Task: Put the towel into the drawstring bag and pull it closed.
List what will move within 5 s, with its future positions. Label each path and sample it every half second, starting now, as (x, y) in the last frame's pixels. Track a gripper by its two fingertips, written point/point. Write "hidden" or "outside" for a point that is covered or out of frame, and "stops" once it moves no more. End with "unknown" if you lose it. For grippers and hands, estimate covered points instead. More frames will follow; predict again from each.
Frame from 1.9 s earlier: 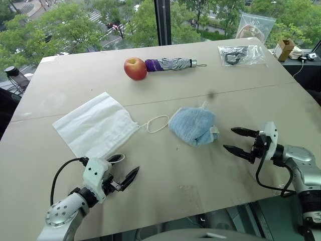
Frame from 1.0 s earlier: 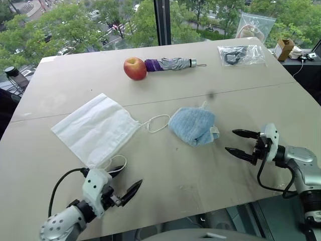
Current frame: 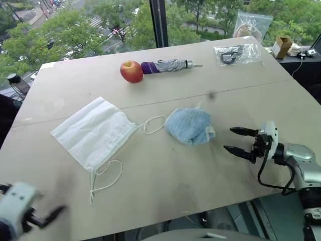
white drawstring bag: (94, 133) (91, 132) (94, 131) (95, 128) (93, 126) (92, 125) (92, 125) (91, 126) (91, 126) (91, 126) (92, 122)
left gripper: (43, 195)/(66, 206) (87, 145)/(109, 153) (99, 141)/(121, 150) (101, 138)/(121, 145) (107, 141)/(117, 144) (111, 143)/(113, 144) (111, 126)/(119, 130) (115, 126)/(124, 132) (116, 126)/(124, 134) (117, 126)/(125, 134) (118, 128)/(122, 131)
right gripper: (229, 129)/(223, 146) (225, 123)/(219, 143) (217, 126)/(213, 147) (210, 127)/(207, 152) (208, 127)/(205, 151) (206, 126)/(202, 151) (203, 126)/(199, 150) stops

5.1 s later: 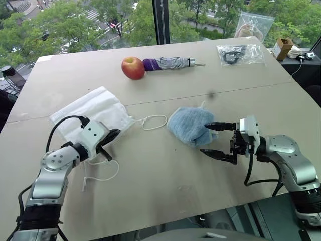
white drawstring bag: (92, 121) (91, 119) (90, 125) (95, 126) (96, 130) (97, 129) (99, 124) (103, 114) (107, 104) (112, 98) (132, 95)
light blue towel: (192, 126) (192, 126) (192, 126) (192, 126) (195, 126) (183, 128) (160, 128) (154, 131) (147, 133) (146, 126) (154, 110)
left gripper: (119, 129)/(121, 130) (116, 123)/(118, 124) (116, 122)/(118, 123) (122, 121)/(124, 122) (126, 127)/(128, 128) (127, 124)/(129, 125) (131, 121)/(132, 122) (137, 121)/(139, 122) (144, 121)/(145, 122) (149, 118)/(151, 119) (157, 114)/(158, 115)
right gripper: (204, 125)/(200, 150) (204, 125)/(199, 149) (202, 122)/(196, 145) (196, 118)/(189, 133) (197, 123)/(193, 129) (189, 127)/(187, 130) (168, 128)/(166, 130) (156, 129)/(155, 131) (144, 129)/(144, 131) (148, 124)/(147, 126) (157, 110)/(157, 112)

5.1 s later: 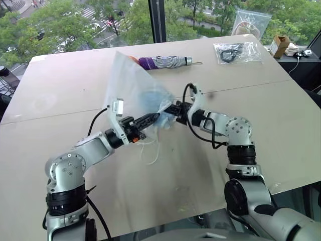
white drawstring bag: (137, 94) (150, 88) (149, 89) stops
light blue towel: (156, 106) (161, 99) (160, 99) stops
left gripper: (159, 113)/(160, 114) (167, 109)/(169, 110) (173, 101)/(175, 103) (163, 98)/(165, 99) (160, 95)/(161, 96) stops
right gripper: (159, 107)/(159, 109) (169, 100)/(168, 102) (165, 99)/(165, 101) (162, 105)/(161, 109) (171, 112)/(166, 118) (182, 105)/(176, 113) (189, 104)/(184, 108) (186, 100)/(180, 105) (189, 95)/(187, 96) (192, 93)/(188, 97) (188, 99)/(179, 107)

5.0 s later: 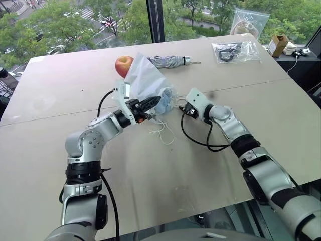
white drawstring bag: (147, 87) (148, 87) (155, 82) (157, 82) (159, 83) (159, 83) (159, 84) (157, 83) (159, 76) (157, 70) (154, 69)
light blue towel: (159, 99) (160, 98) (164, 94) (165, 95) (168, 93) (168, 93) (168, 94) (167, 93) (160, 72) (159, 74) (159, 84)
left gripper: (160, 96)/(161, 97) (160, 96)/(161, 97) (164, 96)/(166, 97) (156, 78)/(166, 81) (156, 125)/(167, 132) (161, 117)/(172, 123) (165, 120)/(167, 122) (149, 111)/(151, 112) (57, 61)/(60, 61) (36, 29)/(40, 28) (31, 14)/(36, 13)
right gripper: (188, 99)/(179, 107) (183, 98)/(181, 99) (202, 48)/(200, 50) (198, 65)/(197, 67) (198, 69)/(196, 71) (197, 69)/(195, 71) (198, 72)/(196, 74) (206, 66)/(204, 67) (238, 44)/(236, 45) (246, 20)/(243, 22) (249, 2)/(247, 3)

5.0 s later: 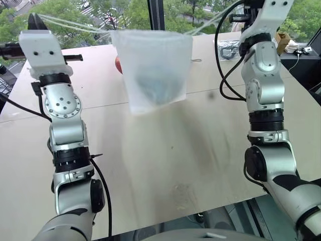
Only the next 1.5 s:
white drawstring bag: (154, 69) (167, 87) (181, 108) (190, 120)
light blue towel: (159, 84) (170, 101) (183, 114) (192, 122)
left gripper: (31, 14)/(36, 13) (46, 43)/(49, 42) (73, 74)/(76, 74) (88, 93)/(91, 93)
right gripper: (249, 2)/(247, 3) (250, 31)/(245, 35) (246, 67)/(236, 75) (243, 88)/(231, 98)

